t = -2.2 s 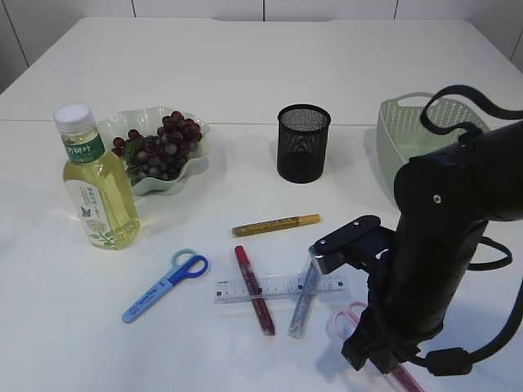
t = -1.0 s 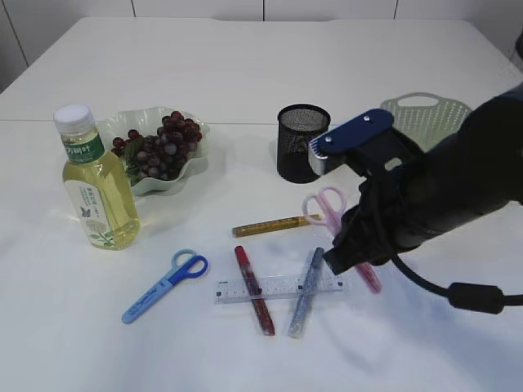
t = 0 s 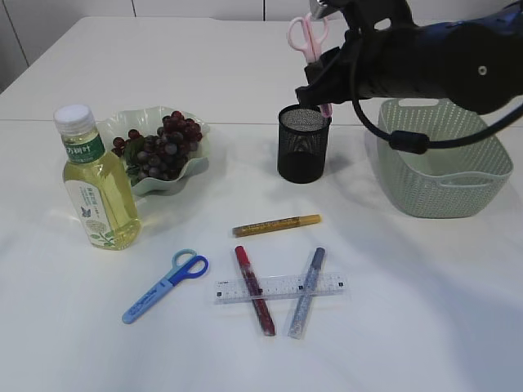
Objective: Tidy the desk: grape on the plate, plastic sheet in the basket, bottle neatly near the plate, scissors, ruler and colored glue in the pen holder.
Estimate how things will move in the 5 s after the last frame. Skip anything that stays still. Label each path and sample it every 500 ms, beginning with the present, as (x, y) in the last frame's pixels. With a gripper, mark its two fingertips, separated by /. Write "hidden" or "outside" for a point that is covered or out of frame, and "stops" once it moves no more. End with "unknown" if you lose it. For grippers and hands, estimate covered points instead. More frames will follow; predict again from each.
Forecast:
pink scissors: (313, 59) (307, 52) (298, 68) (298, 71) (301, 78) (304, 97) (309, 127) (311, 136) stops
robot's left gripper: outside outside outside outside outside outside outside outside outside outside (98, 212)/(127, 234)
robot's right gripper: (312, 75)/(323, 69) (303, 61)/(313, 56) (292, 76)/(302, 71) (295, 77)/(304, 73) (297, 83)/(307, 79) (296, 86)/(309, 80) (301, 87)/(314, 81) (333, 92)/(350, 88) (359, 156)/(378, 154) (371, 156)/(392, 156) (406, 186)/(429, 186)

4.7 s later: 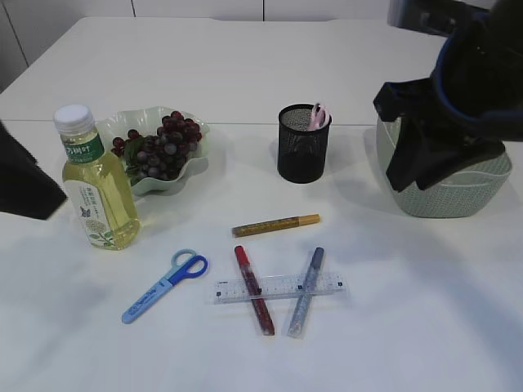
robot's left gripper: (28, 175)/(53, 204) (120, 226)/(149, 247) (144, 266)/(170, 286) (145, 258)/(171, 275) (150, 269)/(174, 287) (155, 267)/(179, 284) (159, 264)/(182, 282) (161, 273)/(184, 290) (162, 278)/(184, 295) (166, 277)/(185, 292) (169, 272)/(188, 286)
robot's right gripper: (393, 181)/(415, 182) (407, 184)/(430, 184) (411, 183)/(434, 183) (417, 183)/(440, 182) (418, 183)/(441, 182) (418, 183)/(441, 182) (418, 183)/(441, 182) (418, 183)/(441, 182) (421, 183)/(444, 181) stops

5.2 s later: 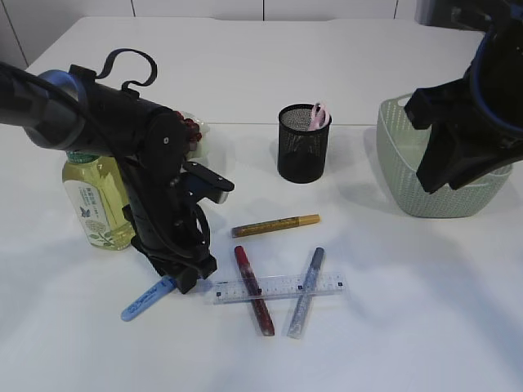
blue scissors: (168, 281) (169, 280) (172, 278) (176, 278) (181, 283) (180, 284) (177, 281) (180, 272) (198, 235) (226, 187) (252, 152)
robot's left gripper: (169, 270)/(188, 285) (170, 274)/(183, 285) (174, 275)/(184, 282) (180, 273)/(190, 280) (182, 278)/(192, 284) (178, 282)/(189, 288) (176, 279)/(187, 285) (179, 270)/(190, 275) (198, 227)/(209, 232) (225, 181)/(237, 184) (249, 145)/(260, 148)
robot's right gripper: (424, 182)/(447, 181) (424, 182)/(447, 181) (424, 182)/(447, 181) (425, 182)/(448, 181) (425, 182)/(448, 181) (425, 182)/(448, 181) (425, 182)/(448, 180) (425, 182)/(448, 181) (429, 168)/(452, 165) (497, 141)/(521, 134) (507, 163)/outside

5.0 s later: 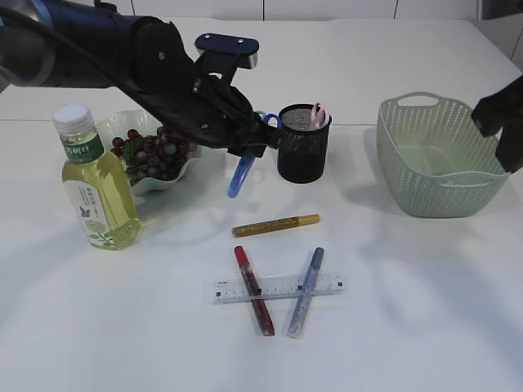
blue scissors: (252, 152) (274, 107) (286, 59) (303, 39) (307, 55) (311, 73) (311, 91) (310, 98) (304, 100) (304, 102) (304, 106)
robot's left gripper: (249, 145)/(260, 148) (270, 108)/(281, 110) (278, 38)/(290, 39) (300, 24)/(313, 27) (305, 39)/(317, 42) (309, 64)/(320, 66) (308, 83)/(320, 86) (308, 88)/(319, 91) (300, 89)/(312, 92) (299, 92)/(312, 95) (299, 96)/(312, 99)
robot's right gripper: (507, 163)/outside (500, 191)/(521, 182) (483, 172)/(506, 165) (473, 160)/(496, 153) (469, 152)/(492, 145) (469, 148)/(492, 141) stops

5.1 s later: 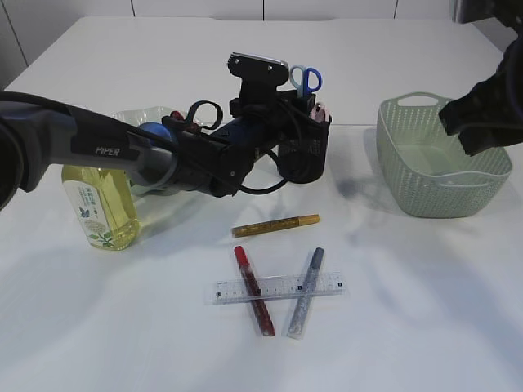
blue scissors: (304, 107) (301, 121) (302, 129) (303, 136) stops
robot's left gripper: (299, 96)/(312, 99) (298, 98)/(313, 101) (298, 102)/(313, 105) (282, 116)/(297, 120) (230, 153)/(245, 161) (236, 208)/(247, 223) (231, 205)/(246, 230) (250, 221)/(261, 250) (261, 268)/(269, 298) (272, 262)/(279, 295) (278, 257)/(285, 289)
robot's right gripper: (467, 144)/(490, 137) (467, 144)/(490, 137) (467, 144)/(490, 137) (474, 159)/(497, 152) (473, 219)/(498, 215) (463, 222)/(488, 220) (444, 222)/(494, 223) (519, 198)/outside outside stops

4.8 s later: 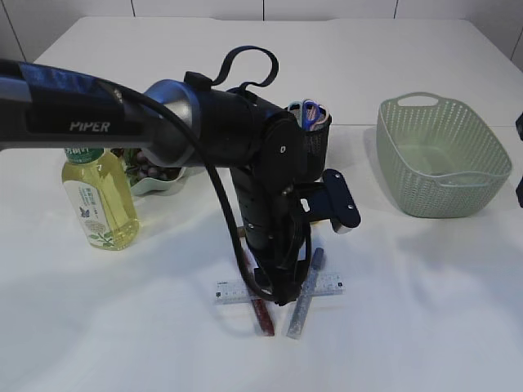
clear plastic ruler: (280, 287) (280, 287) (280, 287) (280, 288) (279, 288) (278, 281) (282, 249) (286, 218) (294, 187) (310, 151) (315, 79)
robot's left gripper: (277, 257)/(284, 289) (277, 262)/(285, 295) (276, 266)/(283, 298) (274, 273)/(281, 304) (272, 282)/(277, 301) (273, 272)/(281, 290) (277, 252)/(288, 269) (277, 216)/(296, 226) (287, 179)/(306, 185) (299, 161)/(317, 167) (306, 69)/(325, 72)

